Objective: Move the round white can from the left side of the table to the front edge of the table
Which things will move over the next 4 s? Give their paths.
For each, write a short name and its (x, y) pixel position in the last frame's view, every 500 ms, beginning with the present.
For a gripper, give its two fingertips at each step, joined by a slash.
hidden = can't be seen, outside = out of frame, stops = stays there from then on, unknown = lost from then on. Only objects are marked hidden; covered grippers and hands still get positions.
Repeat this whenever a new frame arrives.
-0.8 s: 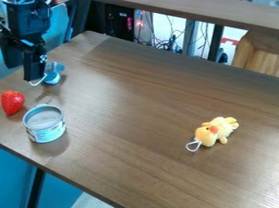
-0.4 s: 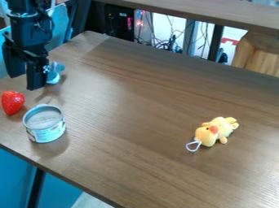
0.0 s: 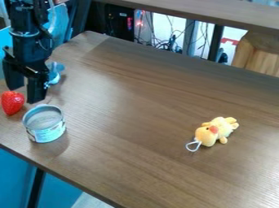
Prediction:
round white can: (44, 124) (44, 124) (44, 124) (51, 130) (77, 143) (107, 163) (119, 179) (121, 183) (121, 183)
black robot gripper: (15, 89)/(35, 102) (16, 101)/(37, 116) (22, 109)/(42, 124) (32, 117)/(54, 132) (62, 134)/(86, 144) (97, 158)/(123, 168) (111, 178)/(137, 189) (114, 164)/(141, 174) (117, 145)/(144, 154)

